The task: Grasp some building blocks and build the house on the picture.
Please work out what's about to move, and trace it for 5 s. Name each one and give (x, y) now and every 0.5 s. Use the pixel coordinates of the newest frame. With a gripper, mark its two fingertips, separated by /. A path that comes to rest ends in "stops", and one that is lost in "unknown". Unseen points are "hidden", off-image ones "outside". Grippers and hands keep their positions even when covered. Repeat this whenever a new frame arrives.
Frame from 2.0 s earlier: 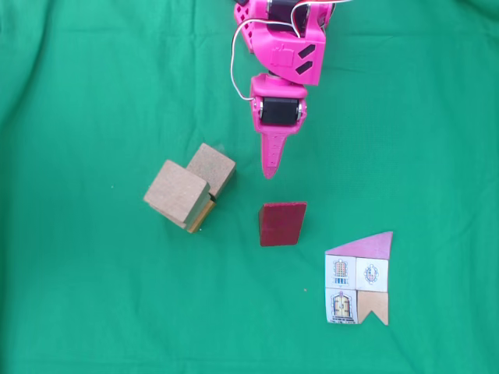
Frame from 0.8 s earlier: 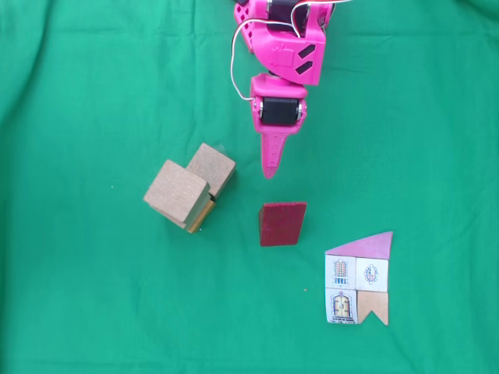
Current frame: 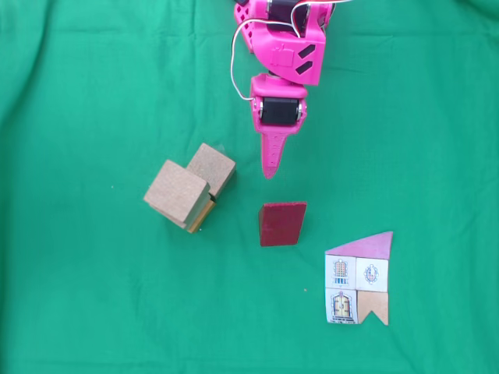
pink robot gripper: (268, 178)/(269, 174) (268, 178)/(269, 174) (270, 176)/(271, 172) (266, 182)/(267, 178) (230, 198)/(233, 194) (163, 205)/(167, 200) (111, 208)/(117, 204) (126, 199)/(132, 194) (142, 186)/(147, 182) (147, 182)/(151, 177) (151, 182)/(156, 178)

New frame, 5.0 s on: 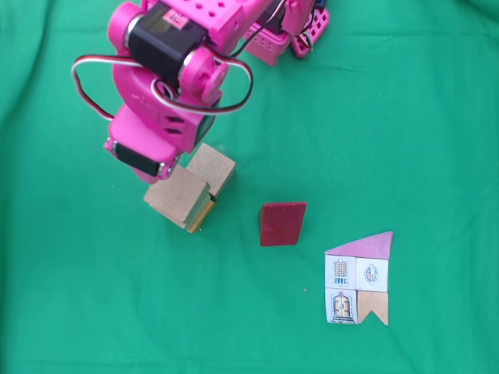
pink robot gripper: (151, 182)/(156, 178) (140, 193)/(150, 178) (125, 218)/(154, 175) (134, 213)/(163, 166) (136, 218)/(169, 163) (135, 223)/(170, 164) (142, 225)/(175, 165) (157, 229)/(187, 168) (168, 221)/(195, 161) (169, 223)/(195, 164) (166, 227)/(193, 167)

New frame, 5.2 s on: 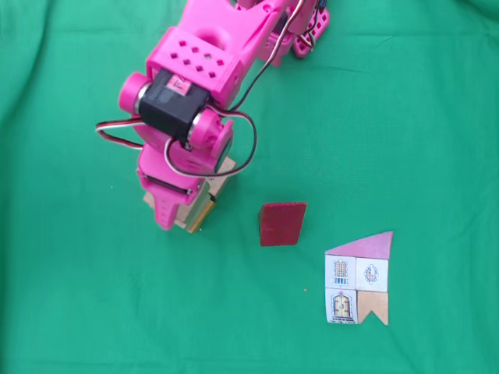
plain wooden cube: (178, 192) (178, 192) (178, 192) (179, 192) (179, 191) (179, 191) (179, 191) (179, 191) (179, 190) (177, 184) (185, 170)
pink robot gripper: (165, 228)/(193, 168) (164, 233)/(191, 171) (166, 231)/(191, 173) (169, 225)/(191, 173) (170, 222)/(191, 172) (170, 222)/(191, 172) (170, 222)/(191, 172) (170, 222)/(191, 172) (169, 221)/(191, 172) (167, 217)/(190, 166) (176, 201)/(198, 151)

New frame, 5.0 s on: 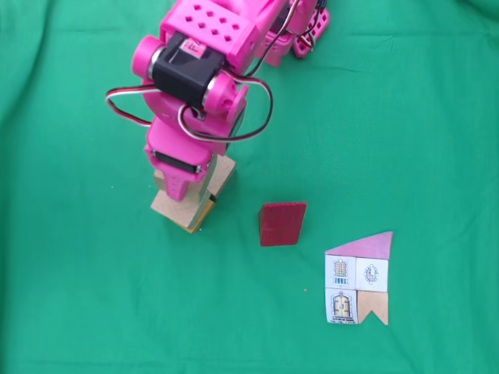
plain wooden cube: (186, 169) (193, 160) (198, 156) (199, 161) (198, 165) (194, 166) (194, 167) (197, 166) (201, 165) (205, 164) (203, 159)
pink robot gripper: (176, 199)/(198, 150) (184, 187)/(205, 141) (190, 181)/(210, 137) (190, 183)/(211, 142) (189, 188)/(210, 146) (186, 195)/(206, 148) (186, 196)/(206, 148) (188, 193)/(208, 147) (192, 188)/(213, 146) (196, 183)/(217, 145) (194, 183)/(214, 141)

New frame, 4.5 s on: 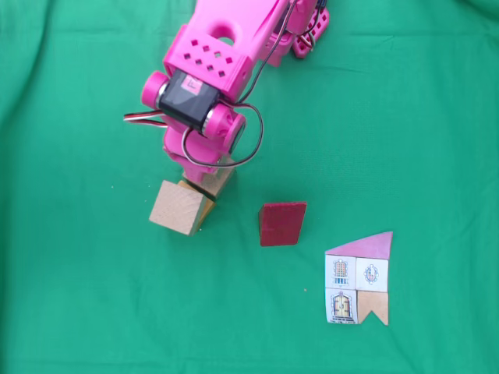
pink robot gripper: (196, 183)/(217, 145) (194, 183)/(214, 141) (191, 185)/(211, 139) (190, 187)/(210, 141) (192, 188)/(211, 142) (193, 192)/(212, 143) (189, 207)/(212, 143) (164, 220)/(195, 147) (129, 236)/(167, 161) (120, 237)/(152, 180) (119, 234)/(139, 199)

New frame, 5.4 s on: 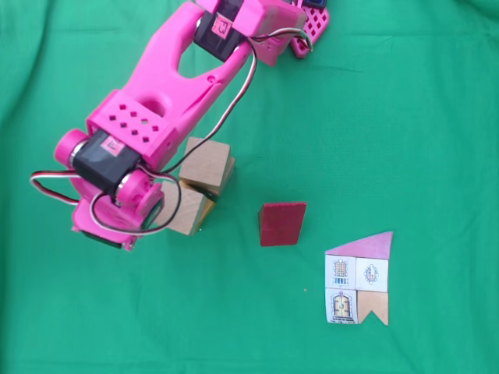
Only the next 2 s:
plain wooden cube: (206, 165) (206, 165) (206, 165) (209, 162) (213, 157)
plain wooden cube: (179, 207) (179, 207) (179, 207) (183, 200) (189, 189)
pink robot gripper: (118, 231)/(129, 215) (108, 248)/(118, 234) (124, 250)/(133, 236) (151, 238)/(159, 225) (164, 224)/(172, 212)

